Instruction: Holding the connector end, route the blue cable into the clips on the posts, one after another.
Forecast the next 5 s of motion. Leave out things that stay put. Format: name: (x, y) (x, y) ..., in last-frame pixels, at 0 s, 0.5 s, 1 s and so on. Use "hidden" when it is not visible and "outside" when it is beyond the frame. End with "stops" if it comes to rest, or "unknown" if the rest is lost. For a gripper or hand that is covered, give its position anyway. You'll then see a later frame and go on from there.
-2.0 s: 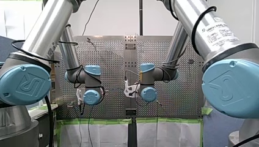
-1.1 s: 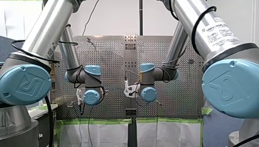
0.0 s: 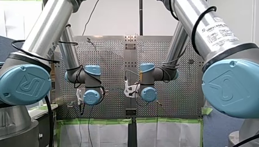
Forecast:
robot's left gripper: (102, 90) (102, 90) (102, 90) (102, 90) (102, 90) (102, 90) (102, 90) (102, 90) (102, 90) (102, 90) (101, 95)

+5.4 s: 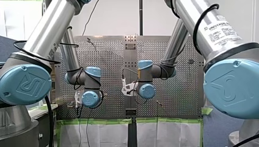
blue cable: (93, 103) (92, 99) (87, 93) (88, 87) (87, 81) (83, 77) (72, 73) (78, 74) (80, 75) (76, 75) (75, 75)
robot's left gripper: (101, 94) (100, 89) (96, 81) (96, 67) (93, 53) (86, 41) (86, 41) (85, 41) stops
robot's right gripper: (135, 86) (133, 76) (132, 63) (131, 62) (129, 53) (126, 48) (123, 41) (117, 42) (114, 40) stops

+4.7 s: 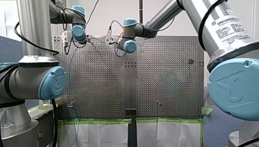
blue cable: (74, 74) (76, 75) (80, 76) (77, 75) (71, 74) (68, 73) (68, 73) (69, 73) (71, 74) (77, 75) (84, 77)
robot's left gripper: (84, 40) (83, 40) (83, 39) (82, 40) (82, 41) (81, 41) (82, 45) (83, 45) (82, 45) (82, 49) (81, 48)
robot's right gripper: (114, 42) (114, 42) (114, 42) (116, 42) (117, 41) (119, 42) (119, 41) (120, 42) stops

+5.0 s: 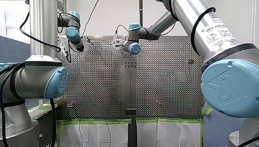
blue cable: (84, 77) (82, 76) (79, 75) (84, 76) (88, 76) (85, 76) (83, 76) (84, 76) (85, 76) stops
robot's left gripper: (81, 48) (82, 43) (85, 37) (87, 36) (88, 39) (87, 38) (90, 38) (95, 43) (95, 38) (96, 41) (98, 40)

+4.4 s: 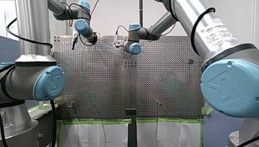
robot's left gripper: (96, 40) (98, 38) (98, 41) (98, 41) (98, 40) (98, 40) (99, 41) (101, 47) (105, 54) (107, 59) (110, 66)
robot's right gripper: (120, 45) (120, 45) (120, 45) (120, 46) (120, 46) (120, 46) (121, 47) (122, 51) (124, 54) (126, 62) (132, 68)

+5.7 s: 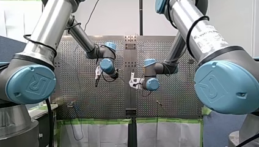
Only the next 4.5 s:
blue cable: (82, 73) (81, 69) (83, 66) (87, 67) (91, 67) (95, 67) (97, 67) (101, 68) (104, 68) (108, 70)
robot's left gripper: (117, 75) (120, 81) (123, 87) (126, 92) (129, 99) (135, 98) (140, 104) (145, 105) (148, 106) (151, 108)
robot's right gripper: (139, 84) (144, 95) (149, 101) (155, 101) (160, 104) (164, 107) (167, 108) (174, 111) stops

